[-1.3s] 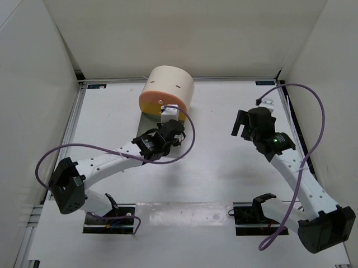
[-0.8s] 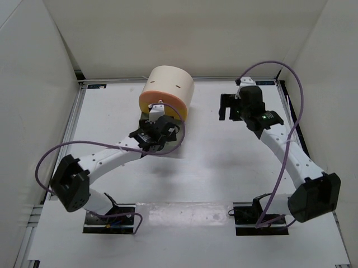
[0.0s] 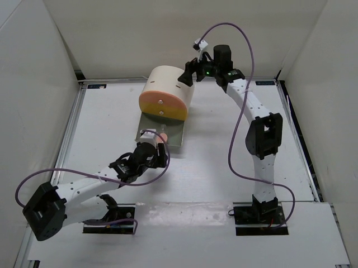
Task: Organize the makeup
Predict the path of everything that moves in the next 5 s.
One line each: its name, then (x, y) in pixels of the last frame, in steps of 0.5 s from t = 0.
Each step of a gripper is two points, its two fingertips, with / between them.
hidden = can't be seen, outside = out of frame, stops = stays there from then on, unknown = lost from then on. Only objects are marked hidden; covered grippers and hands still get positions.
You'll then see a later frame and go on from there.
cream cylindrical makeup organizer: (167, 94) (166, 94) (167, 91) (168, 88) (171, 86) (170, 88) stops
grey-green organizer drawer: (161, 130) (160, 130) (159, 122) (159, 118) (158, 114) (156, 118) (157, 119) (161, 114) (163, 111) stops
round pink makeup puff: (162, 138) (162, 138) (161, 129) (160, 125) (158, 121) (156, 125) (157, 125) (161, 117) hidden hidden hidden
robot's left gripper: (154, 155)/(166, 157) (150, 147)/(162, 147) (153, 139)/(162, 139) (155, 135)/(159, 135) (153, 130)/(158, 131) (150, 130)/(155, 131) (149, 136)/(153, 137) (155, 125)/(159, 126) (157, 114)/(170, 116) (137, 113)/(153, 112) (108, 133)/(125, 122)
robot's right gripper: (179, 79)/(189, 70) (173, 79)/(180, 70) (176, 80)/(181, 70) (179, 78)/(185, 68) (185, 75)/(191, 68) (189, 74)/(193, 69) (185, 79)/(188, 73) (186, 79)/(189, 72) (187, 80)/(191, 74) (192, 74)/(201, 69) (229, 100)/(247, 102)

